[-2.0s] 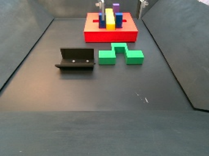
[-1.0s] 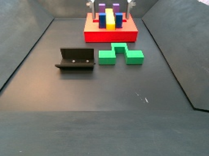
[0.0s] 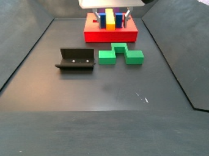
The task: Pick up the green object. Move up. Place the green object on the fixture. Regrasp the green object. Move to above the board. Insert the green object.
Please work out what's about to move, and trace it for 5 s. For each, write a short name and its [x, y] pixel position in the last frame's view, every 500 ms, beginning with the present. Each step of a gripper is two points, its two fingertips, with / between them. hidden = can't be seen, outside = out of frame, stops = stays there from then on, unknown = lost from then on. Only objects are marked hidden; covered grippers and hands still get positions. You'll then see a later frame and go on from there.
gripper: [100, 27]/[123, 27] [103, 34]/[124, 33] [107, 38]/[128, 37] [107, 41]/[127, 40] [109, 43]/[130, 42] [109, 47]/[129, 46] [109, 49]/[129, 48] stops

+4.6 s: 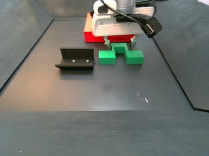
green arch-shaped block: [121, 54] [121, 54] [121, 54] [121, 55] [121, 55] [122, 50] [123, 44] [117, 41] [105, 37] [94, 36] [86, 35]
gripper: [109, 49]/[129, 48] [109, 49]/[129, 48] [113, 49]/[125, 49] [113, 49]/[123, 49] [114, 49]/[123, 49] [114, 49]/[123, 49] [115, 38]/[125, 38] [109, 34]/[119, 34] [99, 29]/[110, 28] [87, 26]/[99, 26] [79, 23]/[91, 23]

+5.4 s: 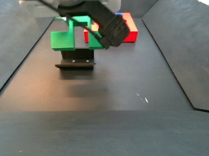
green arch-shaped block: [80, 36] [74, 41] [70, 48] [67, 51] [67, 52] [68, 53] stops
gripper: [73, 23]/[86, 22] [67, 28]/[79, 27] [63, 35]/[75, 35] [60, 39]/[71, 39] [61, 38]/[72, 38] [62, 39]/[73, 39] [64, 41]/[74, 42] [55, 40]/[80, 40] [47, 34]/[74, 33] [48, 33]/[73, 30] [49, 33]/[73, 29]

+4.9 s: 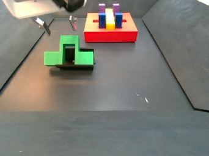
gripper: [48, 33]/[73, 29] [49, 29]/[73, 25] [48, 31]/[72, 30] [47, 26]/[72, 29] [50, 18]/[75, 22] [50, 16]/[75, 20] [47, 21]/[73, 24] [49, 24]/[76, 24] [58, 30]/[83, 26] [64, 34]/[87, 29] [57, 32]/[80, 27]

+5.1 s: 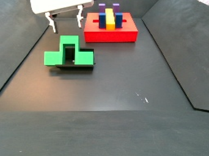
gripper: [56, 32]/[79, 28] [56, 35]/[78, 32] [55, 37]/[78, 34] [55, 38]/[77, 36] [54, 38]/[77, 35] [56, 36]/[79, 34] [57, 38]/[80, 36] [59, 41]/[82, 40] [60, 43]/[82, 42] [66, 42]/[76, 41] [65, 42]/[75, 42]

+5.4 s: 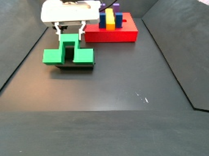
green arch-shaped block: [69, 52] [62, 36] [54, 1] hidden hidden hidden hidden hidden hidden hidden [103, 0]
gripper: [65, 41]/[75, 41] [59, 27]/[70, 26] outside outside outside outside outside outside outside outside outside

